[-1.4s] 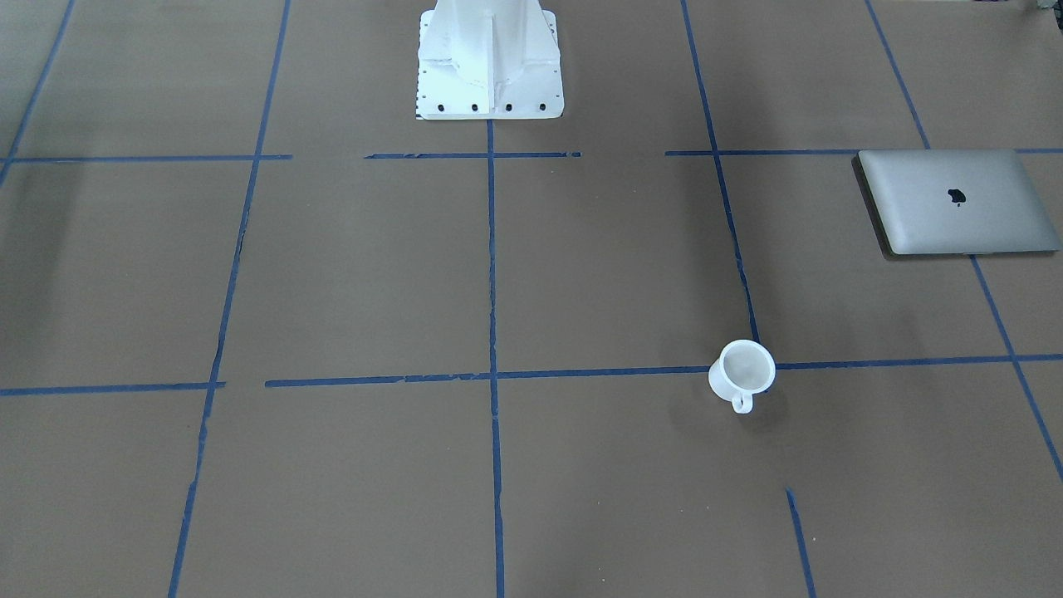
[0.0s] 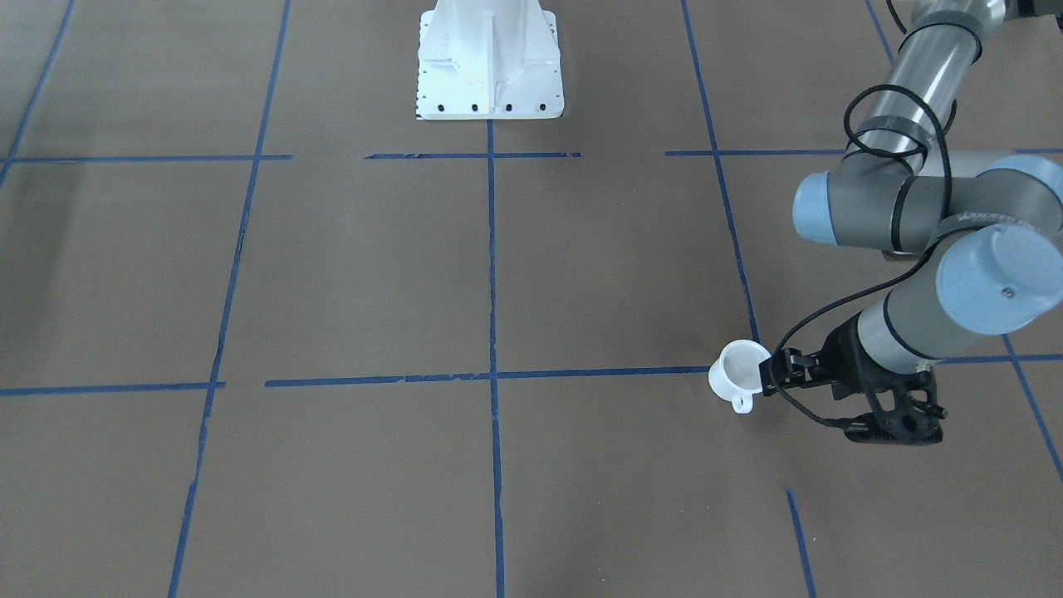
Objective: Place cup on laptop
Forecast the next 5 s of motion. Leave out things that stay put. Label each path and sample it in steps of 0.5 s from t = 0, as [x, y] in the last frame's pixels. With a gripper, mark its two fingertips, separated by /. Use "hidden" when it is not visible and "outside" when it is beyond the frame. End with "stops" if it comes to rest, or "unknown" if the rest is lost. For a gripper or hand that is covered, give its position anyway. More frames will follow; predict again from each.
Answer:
white cup: [741, 374] [741, 374] [742, 373] [770, 359] [798, 346] [836, 319] [900, 258] [965, 196] [978, 182] stops
robot's left gripper: [831, 392]/[767, 387] [790, 416]/[728, 413] [769, 408]/[712, 405] [750, 409]/[723, 407] [768, 419]/[757, 418] [851, 351]/[841, 351] [956, 253]/[946, 253] [989, 214]/[979, 214] stops

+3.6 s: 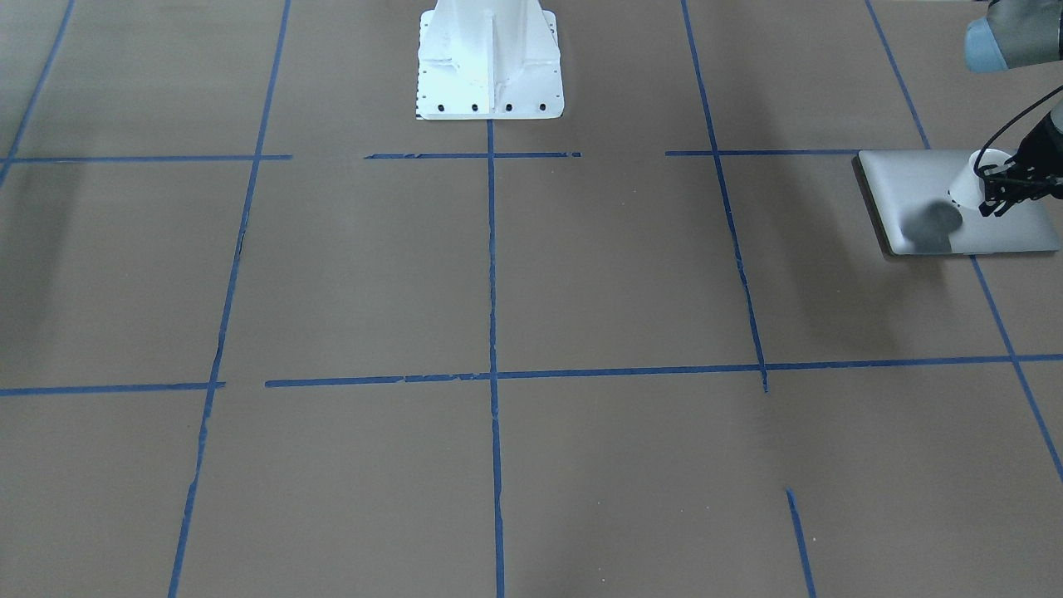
robot's left gripper: [991, 214]/[982, 214] [992, 216]/[983, 217] [990, 217]/[981, 217] [986, 216]/[978, 217] [1002, 213]/[960, 214] [1038, 208]/[984, 206] outside outside outside outside outside

